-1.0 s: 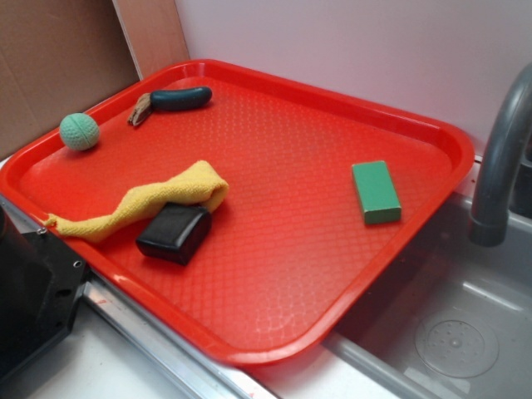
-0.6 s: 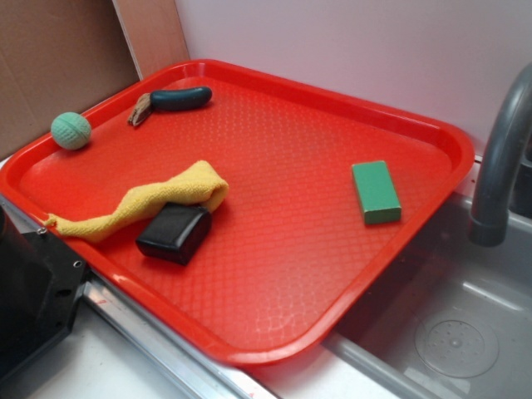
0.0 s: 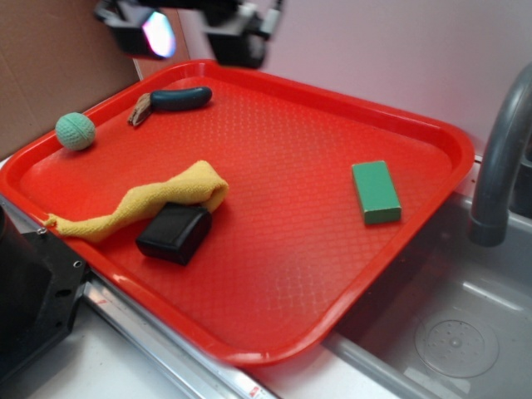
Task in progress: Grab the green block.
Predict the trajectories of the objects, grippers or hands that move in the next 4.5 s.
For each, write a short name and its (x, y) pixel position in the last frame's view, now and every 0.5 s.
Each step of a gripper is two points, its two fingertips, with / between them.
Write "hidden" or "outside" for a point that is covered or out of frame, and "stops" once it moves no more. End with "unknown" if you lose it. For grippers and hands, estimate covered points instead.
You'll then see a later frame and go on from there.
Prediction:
green block: (376, 192) (376, 192) (376, 192) (376, 192) (377, 192) (372, 195) (338, 198) (327, 199) (313, 201) (232, 87)
robot's right gripper: (168, 58)/(240, 64) (299, 133)/(373, 131) (339, 153)/(413, 155) (339, 153)/(414, 155) (355, 180)/(428, 179) (349, 194)/(422, 193) (302, 210)/(372, 212) (312, 215)/(367, 218) (291, 196)/(339, 201) (204, 49)/(250, 53)

